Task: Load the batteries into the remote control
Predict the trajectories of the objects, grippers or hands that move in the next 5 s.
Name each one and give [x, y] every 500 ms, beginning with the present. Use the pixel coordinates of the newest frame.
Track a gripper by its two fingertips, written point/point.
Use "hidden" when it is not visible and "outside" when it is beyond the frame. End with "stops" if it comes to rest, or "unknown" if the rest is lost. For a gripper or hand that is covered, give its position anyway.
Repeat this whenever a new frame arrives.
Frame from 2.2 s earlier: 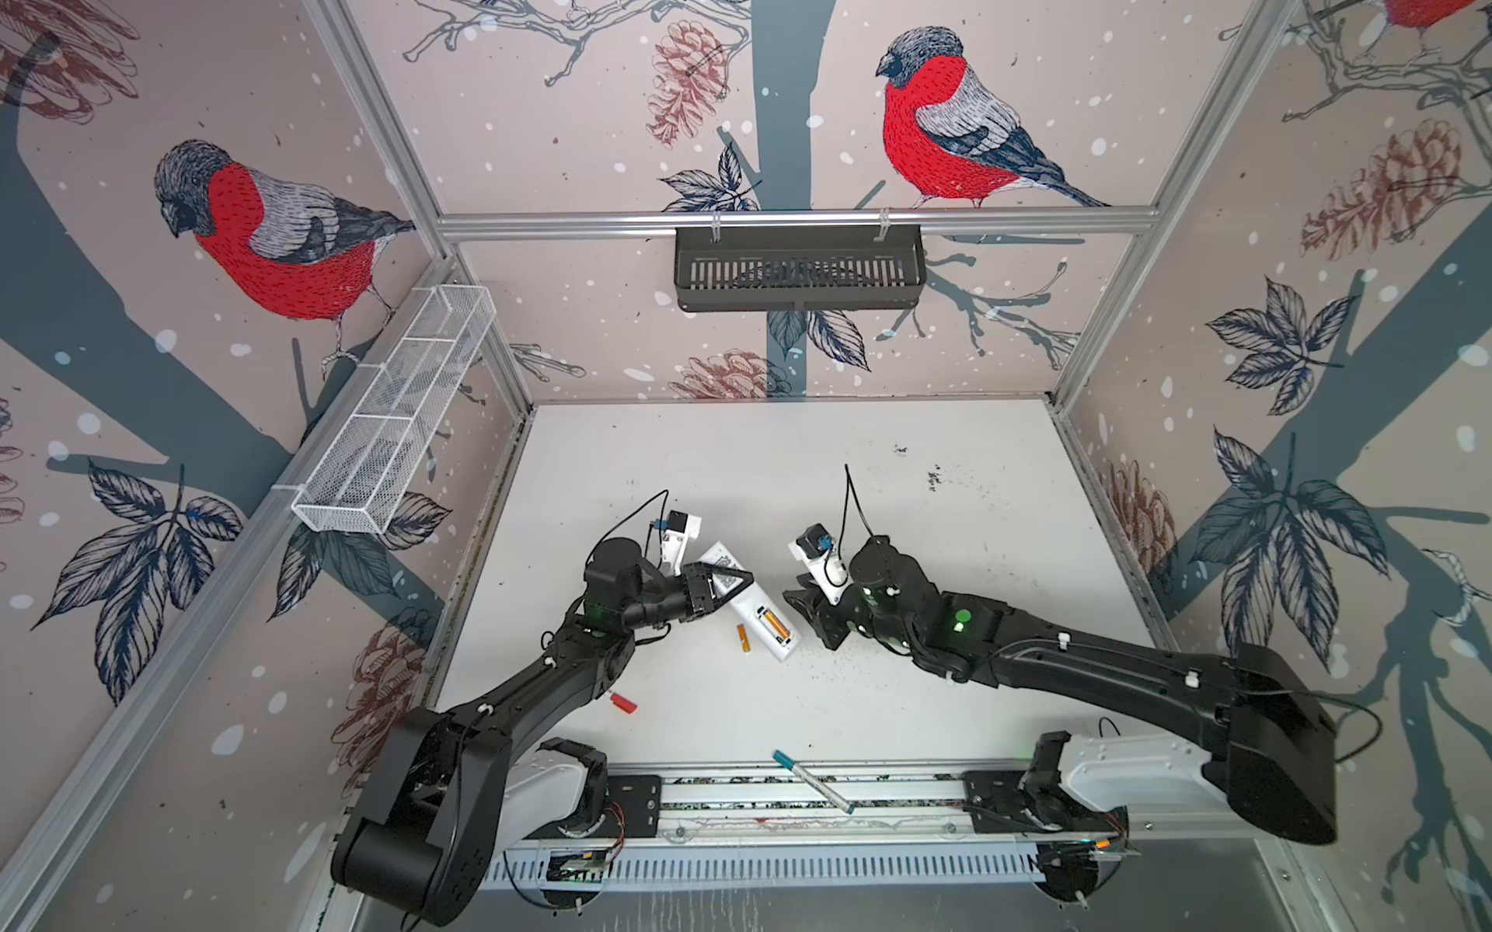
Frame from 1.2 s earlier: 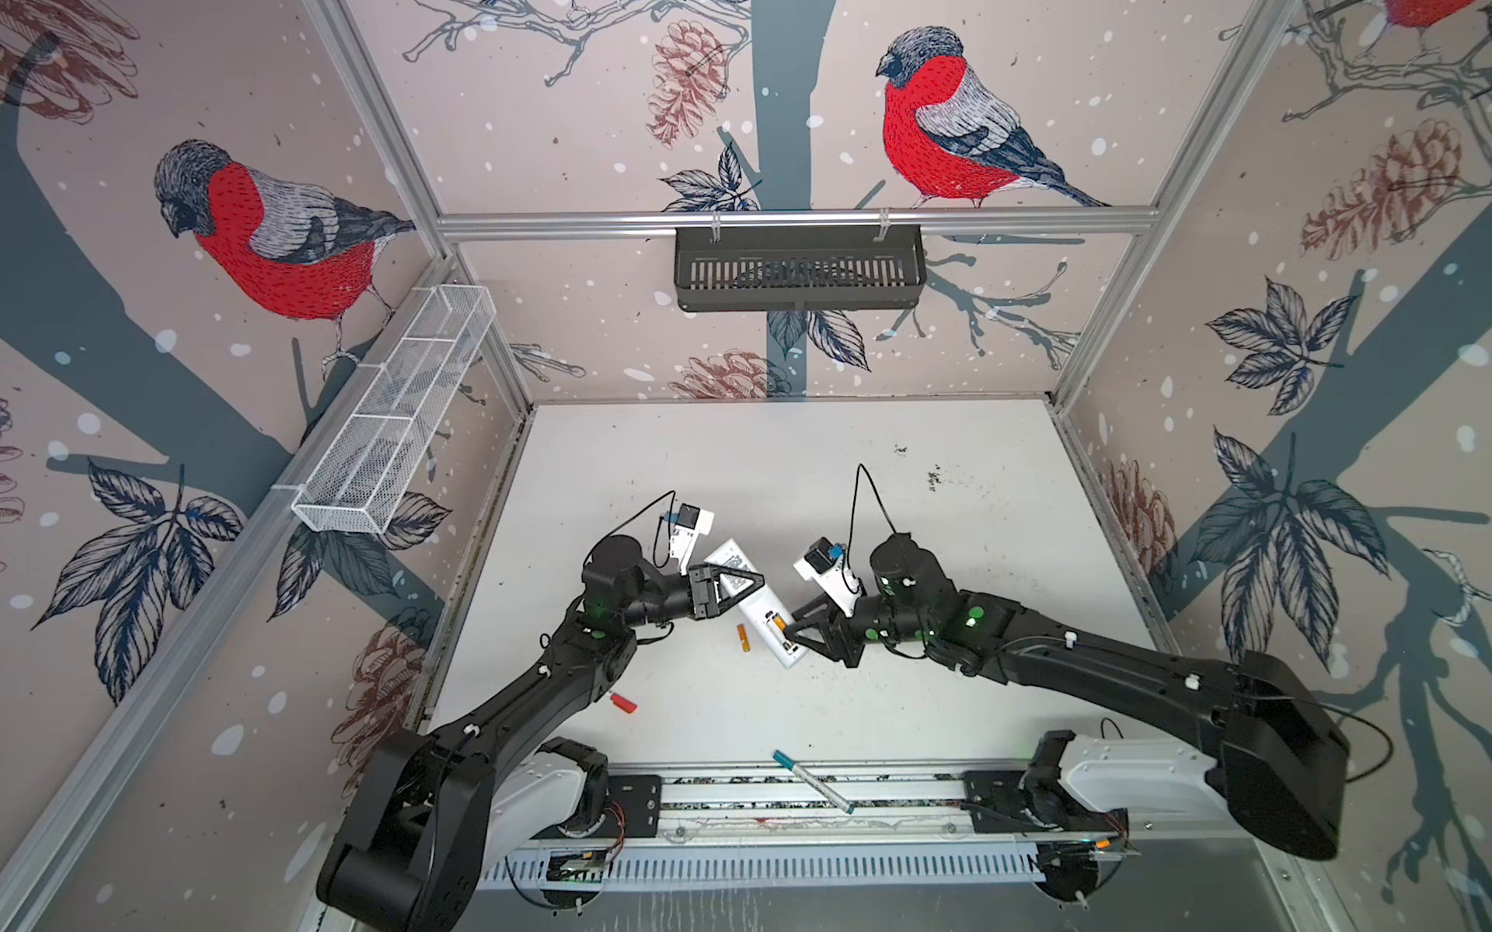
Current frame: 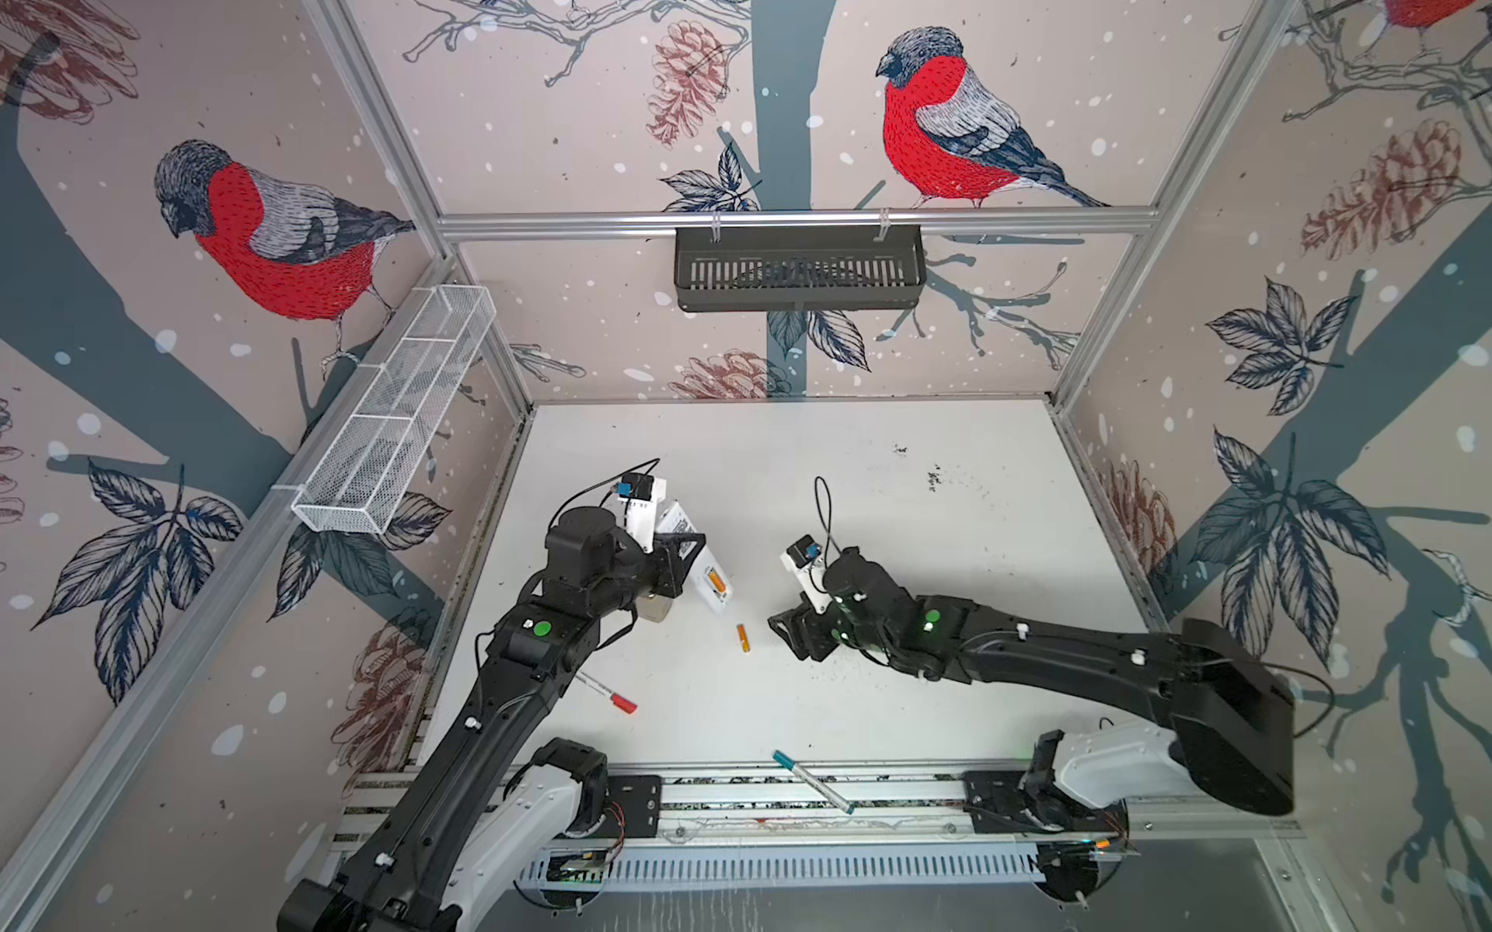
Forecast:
white remote control: [697, 559] [662, 555] [664, 559] [671, 561] [700, 566] [744, 573] [779, 582] [788, 594] stops
orange battery: [716, 582] [683, 576] [683, 580] [691, 583] [719, 591] [764, 601] [802, 613] stops
orange battery: [744, 636] hidden hidden hidden hidden hidden [809, 603] [814, 620] stops
robot's left gripper: [694, 536]/[704, 537] [658, 535]/[669, 536] [658, 537]/[669, 538] [665, 540]/[676, 541] [697, 543]/[706, 544] [751, 555]/[759, 555] [783, 559]/[788, 560] stops
robot's right gripper: [769, 623]/[800, 599] [733, 638]/[752, 627] [732, 636]/[747, 629] [742, 632]/[748, 629] [774, 620]/[780, 617] [821, 589]/[827, 586] [804, 595]/[808, 590] [798, 607]/[802, 601] [792, 614]/[795, 608] [794, 618]/[799, 608] [794, 621]/[826, 577]

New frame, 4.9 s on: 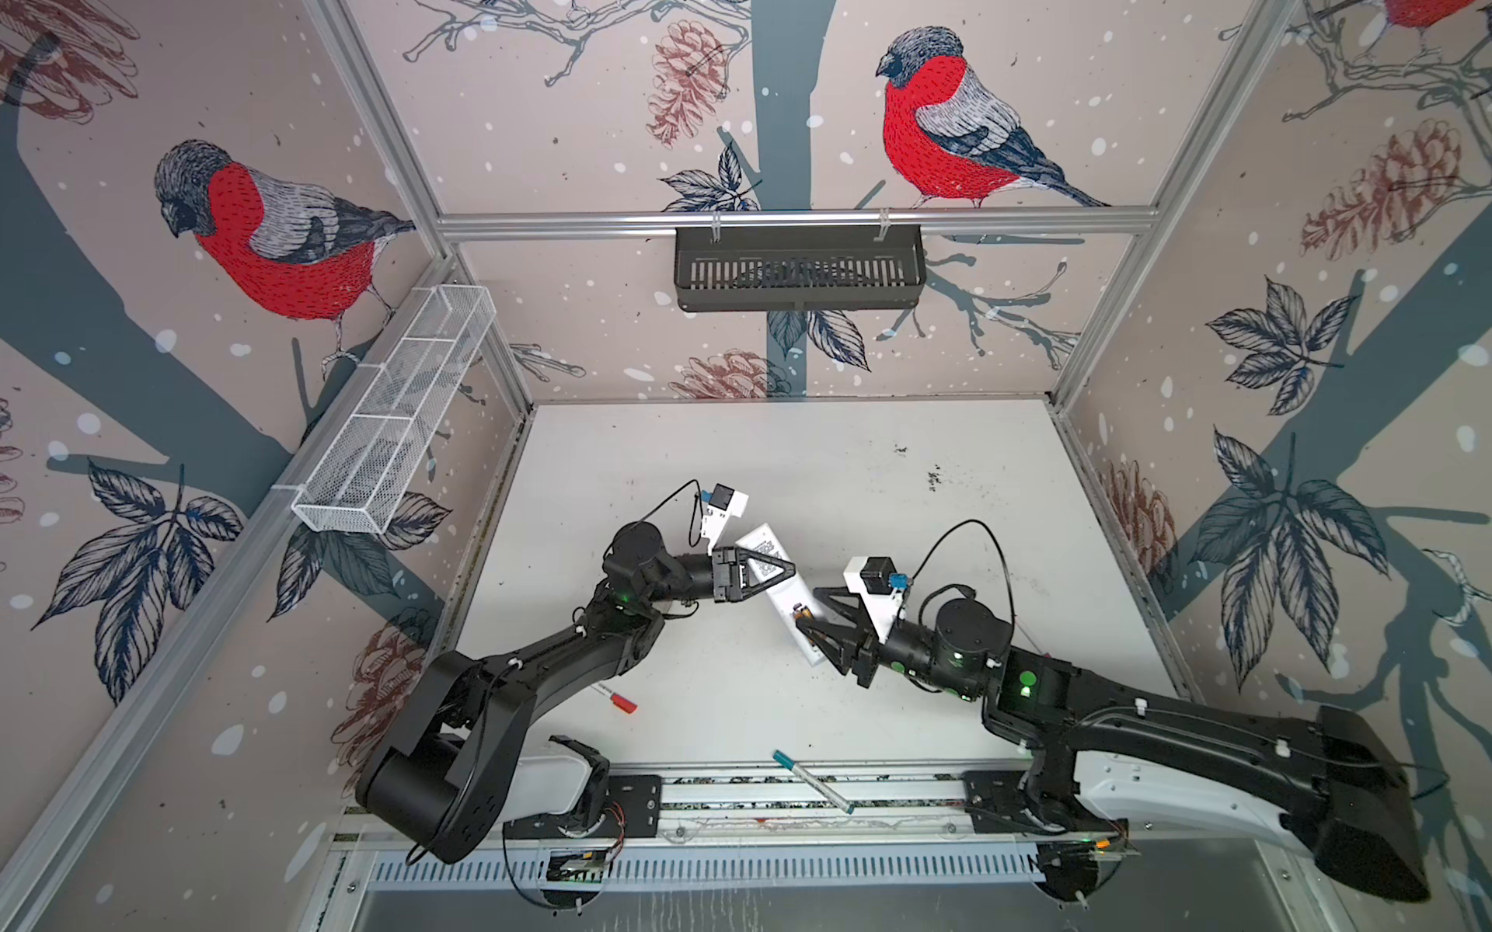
white remote control: [786, 594] [784, 590] [781, 589] [779, 587] [779, 587] [776, 587] [758, 580] [740, 572] stops
orange battery: [807, 624] [803, 621] [802, 620] [802, 617] [800, 617] [800, 617] [781, 608] [761, 598] stops
orange battery: [809, 620] [809, 618] [809, 617] [807, 615] [807, 615] [804, 615] [785, 606] [766, 596] stops
robot's left gripper: [793, 568]/[794, 568] [789, 567]/[791, 568] [789, 566]/[791, 567] [788, 565]/[791, 566] [787, 564]/[790, 565] [785, 564]/[788, 565] [767, 550]/[771, 551] [735, 549]/[742, 549] stops
robot's right gripper: [797, 622]/[814, 594] [809, 596]/[842, 570] [797, 612]/[824, 593] [794, 612]/[820, 595] [790, 611]/[816, 596] [797, 614]/[821, 602] [805, 615]/[834, 605] [858, 632]/[904, 630] [878, 635]/[925, 644] [865, 630]/[913, 633] [845, 632]/[891, 625]

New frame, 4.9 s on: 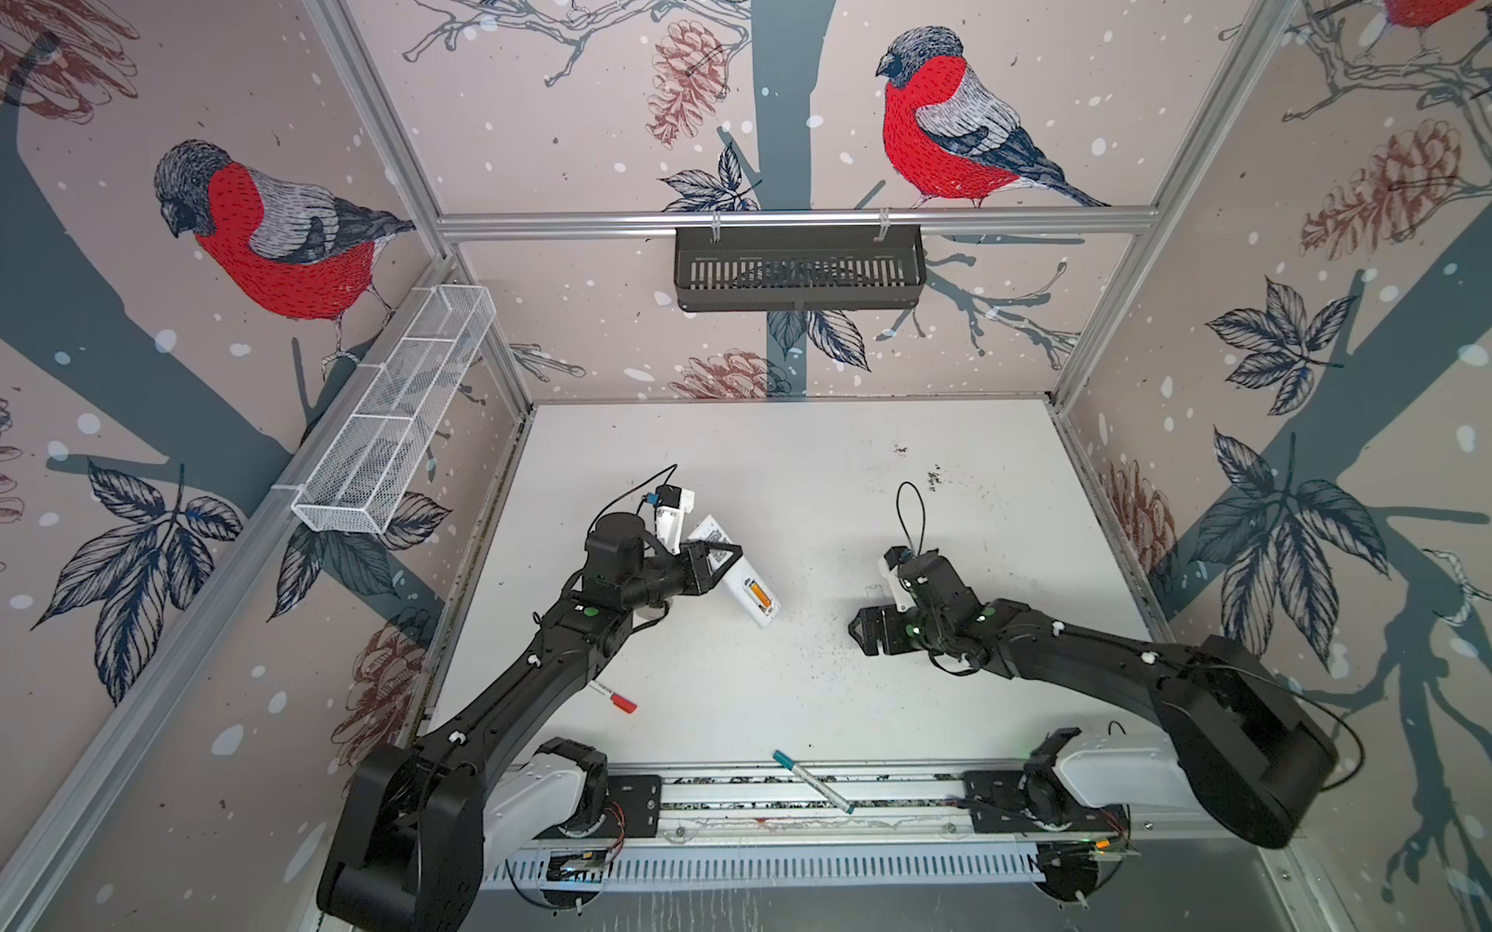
white remote control: [737, 571] [734, 573] [734, 575] [734, 577] [734, 578] [733, 577] [731, 576] [731, 577] [737, 582] [743, 588] [753, 596]
orange battery: [758, 596] [755, 599] [755, 600] [755, 602] [755, 603] [754, 602] [754, 600] [754, 600] [759, 607] [764, 613] [775, 623]
orange battery: [762, 594] [760, 596] [760, 598] [760, 600] [760, 601] [759, 599] [758, 598] [759, 598] [764, 604] [769, 611] [779, 621]
robot's left gripper: [734, 550]/[740, 550] [732, 553]/[739, 553] [732, 554]/[739, 553] [733, 556]/[739, 556] [731, 559]/[738, 559] [728, 554]/[735, 554] [728, 554]/[734, 554] [728, 554]/[734, 554] [728, 555]/[734, 555] [729, 559]/[735, 559] [757, 581]/[763, 581]
robot's right gripper: [850, 631]/[896, 625] [830, 639]/[873, 625] [825, 664]/[867, 645] [841, 665]/[885, 651] [891, 701]/[943, 715] [898, 686]/[924, 693] [898, 671]/[913, 672] [877, 659]/[894, 656] [877, 663]/[893, 661] [888, 669]/[898, 668] [863, 671]/[868, 669]

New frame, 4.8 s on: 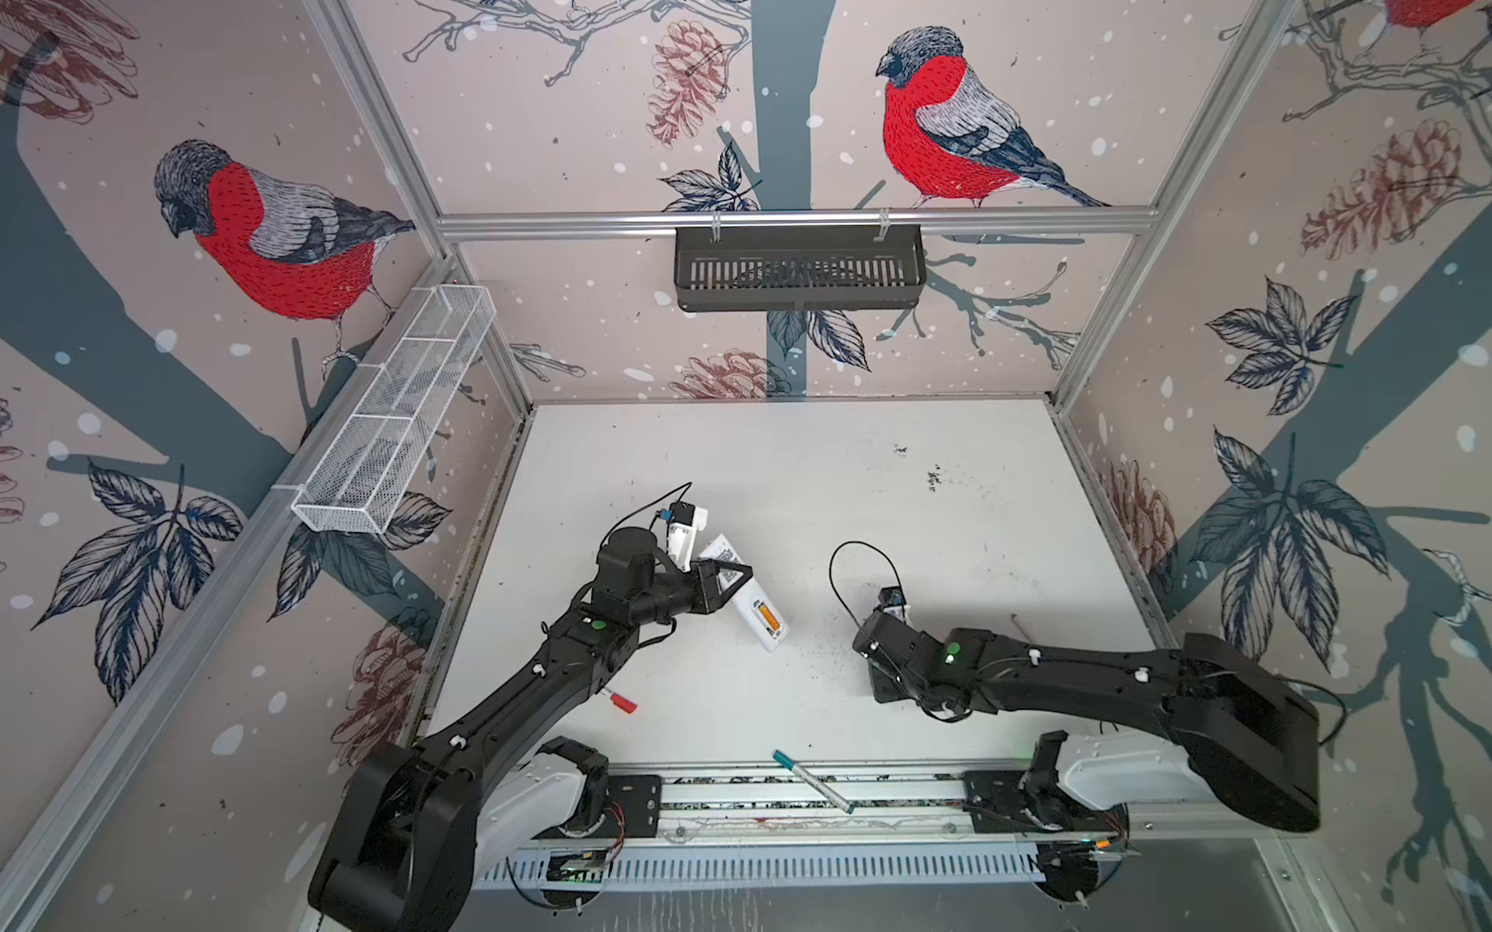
white remote control: [746, 592] [764, 602] [779, 610] [779, 606] [779, 606] [777, 606] [775, 606] [770, 602] stops
orange battery: [767, 617] [786, 632] [802, 642] [802, 638] [802, 638] [801, 638] [797, 638] [791, 632] stops
orange battery: [772, 615] [791, 629] [807, 640] [807, 636] [807, 636] [805, 636] [801, 636] [796, 630] stops
robot's left gripper: [744, 571]/[751, 571] [769, 585]/[775, 584] [784, 587]/[786, 586] [787, 583]/[787, 582] [787, 582]/[787, 581] [786, 582]/[787, 581] [783, 582]/[785, 581] [776, 579]/[779, 578] stops
robot's right gripper: [884, 670]/[889, 669] [818, 640]/[822, 637] [787, 619]/[791, 614] [788, 625]/[791, 620] [793, 631]/[797, 626] [792, 630]/[800, 619] [789, 627]/[791, 624] [786, 631]/[788, 628] [794, 639]/[801, 630] [790, 628]/[803, 613] [776, 621]/[788, 608]

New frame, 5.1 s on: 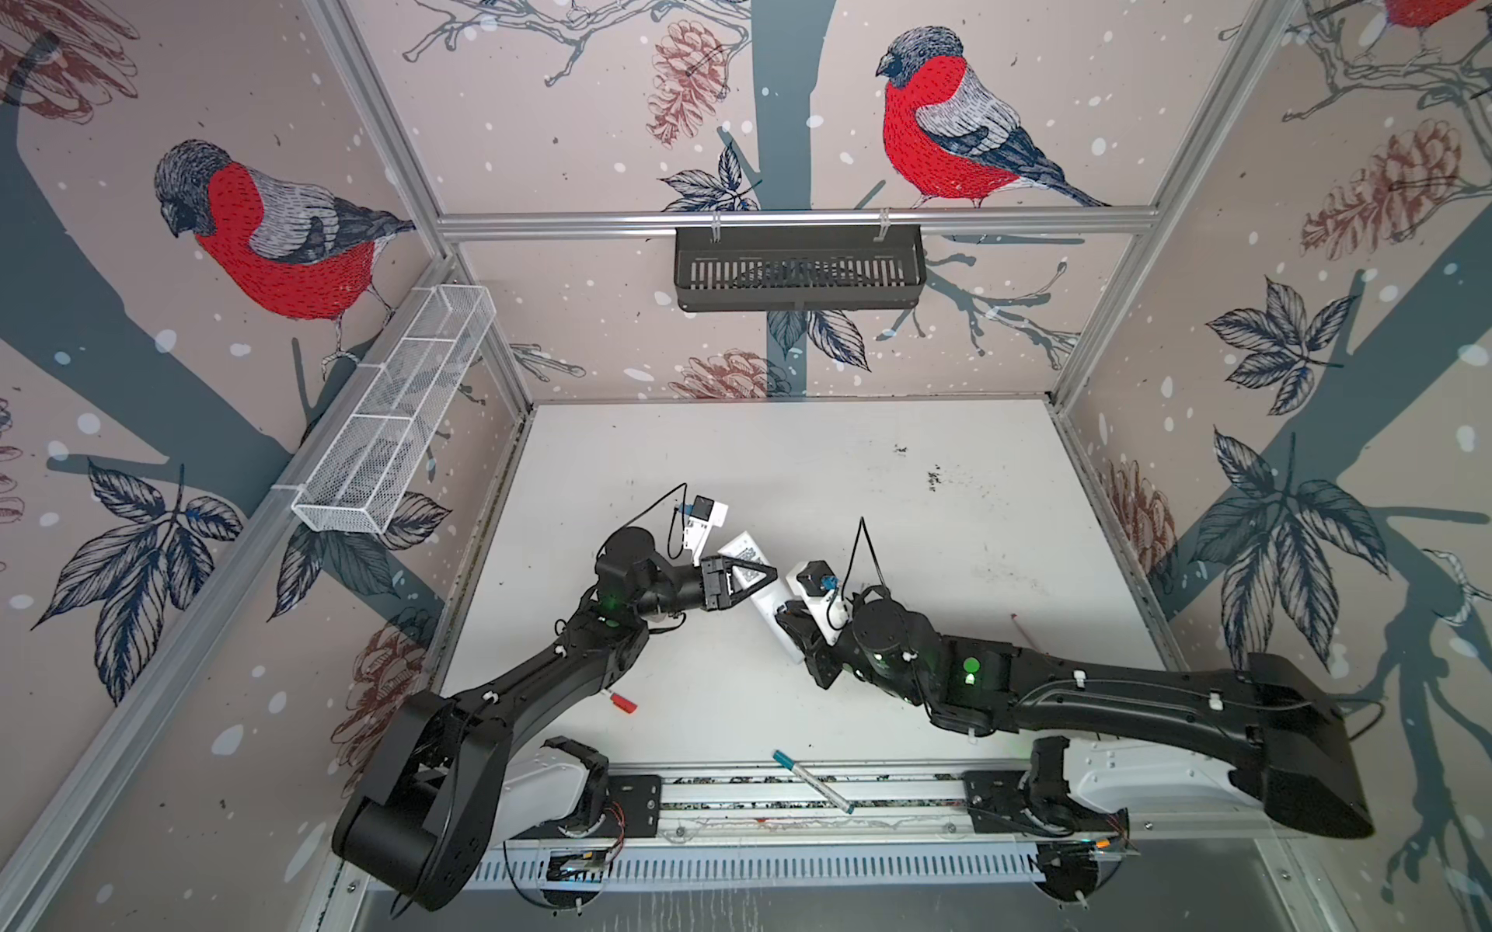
robot's right gripper: [776, 619]/[786, 607] [775, 622]/[781, 616] [782, 625]/[784, 623] [808, 623]/[837, 595] [812, 646]/[840, 610] [805, 646]/[831, 616] [864, 594]/[908, 588] [864, 607]/[909, 610] [831, 605]/[875, 605] [806, 585]/[847, 581] [821, 595]/[855, 586]

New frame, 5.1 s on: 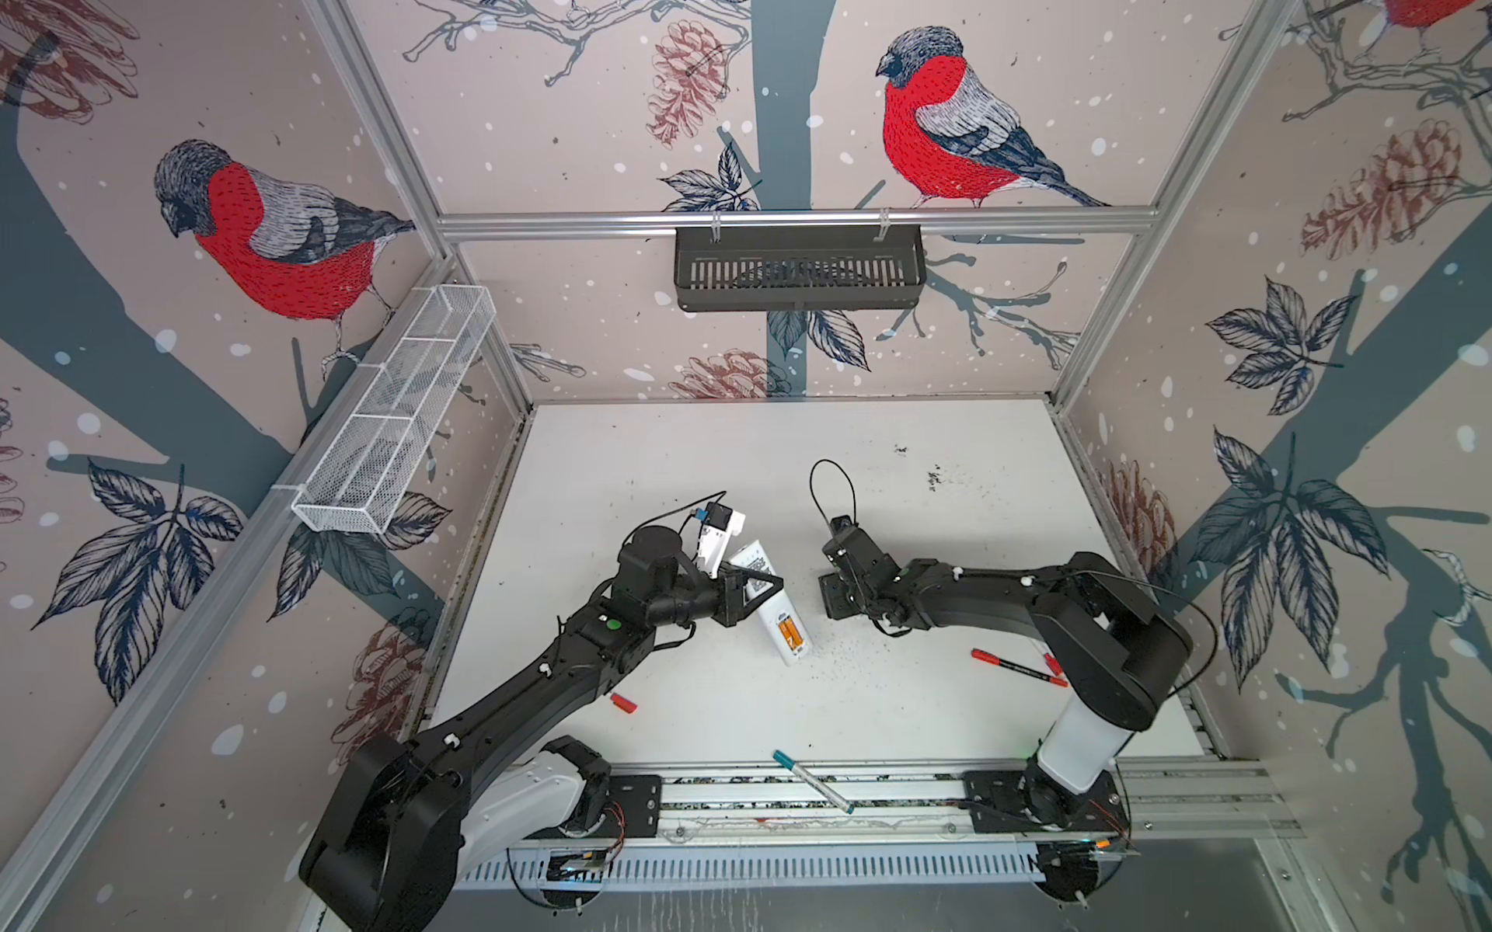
white battery cover: hidden hidden hidden hidden hidden [814, 585] [806, 588] [801, 593] [795, 605] stops
robot's right gripper: [824, 596]/[855, 587] [835, 598]/[856, 592] [839, 605]/[855, 598] [835, 607]/[860, 596] [832, 595]/[846, 589] [812, 582]/[826, 574] [798, 591]/[811, 581] [794, 595]/[808, 584] [785, 608]/[797, 595] stops

